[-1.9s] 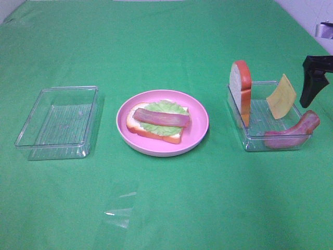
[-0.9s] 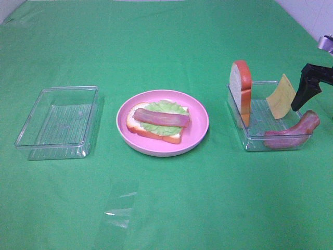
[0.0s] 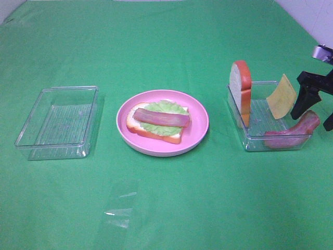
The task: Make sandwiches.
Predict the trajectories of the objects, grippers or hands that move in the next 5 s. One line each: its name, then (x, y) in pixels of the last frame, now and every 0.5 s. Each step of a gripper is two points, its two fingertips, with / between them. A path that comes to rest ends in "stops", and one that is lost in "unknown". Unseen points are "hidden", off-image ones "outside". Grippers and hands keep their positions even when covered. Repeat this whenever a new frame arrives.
bacon strip: (295, 134) (295, 134) (298, 122) (310, 81) (295, 58) (197, 72) (149, 96) (131, 89) (160, 104) (167, 108) (170, 110)
black robot gripper: (295, 119)/(327, 131) (308, 125)/(314, 125) (312, 110)/(315, 110) (326, 65)/(329, 66) (305, 42)/(308, 43) (202, 57)/(205, 58) (150, 81)/(152, 82) (135, 76)/(137, 76) (175, 96)/(177, 96) (175, 78)/(192, 76) (168, 53)/(201, 50)

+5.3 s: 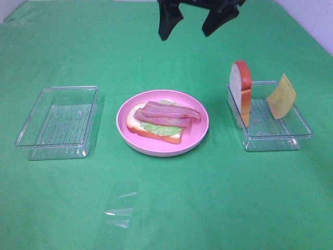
yellow cheese slice: (281, 97) (281, 97) (281, 97) (281, 97) (281, 97) (282, 97) (282, 97) (284, 92) (301, 42) (242, 27) (192, 60)
black robot gripper: (164, 40)/(207, 36) outside (302, 12)/(332, 11) (289, 50)/(324, 51) (275, 87)/(316, 90) (274, 96)/(309, 98) (287, 96)/(295, 94) (289, 91)/(296, 88) (305, 41)/(310, 38) (246, 22)/(251, 21) (194, 57)/(198, 55)

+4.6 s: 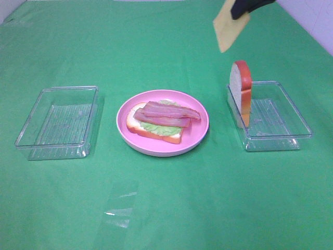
yellow cheese slice: (231, 24) (182, 69) (154, 101) (156, 110) (157, 111) (159, 112) stops
black robot gripper: (234, 19)/(239, 17) (184, 66)/(188, 64) (156, 100)/(160, 98) (161, 108)/(165, 106) outside outside outside outside (229, 45)/(273, 36) (224, 74)/(264, 65) (226, 91)/(263, 83)

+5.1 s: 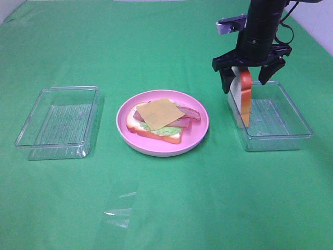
white bread slice: (240, 94) (245, 95) (253, 71) (269, 33) (226, 37) (188, 56) (158, 78) (150, 101) (154, 107) (156, 109) (157, 111)
black robot gripper: (226, 93)/(263, 84) (239, 90)/(253, 87) (248, 66)/(260, 62) (263, 24)/(278, 22) (222, 28)/(236, 31) (187, 47)/(200, 51) (157, 69)/(171, 73) (149, 93)/(163, 96) (148, 98)/(175, 101) (172, 73)/(208, 72) (204, 39)/(247, 32)

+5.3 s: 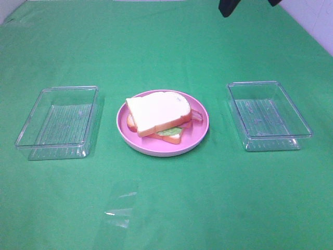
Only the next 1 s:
black robot gripper: (225, 17)/(273, 6) (303, 128)/(332, 125) outside

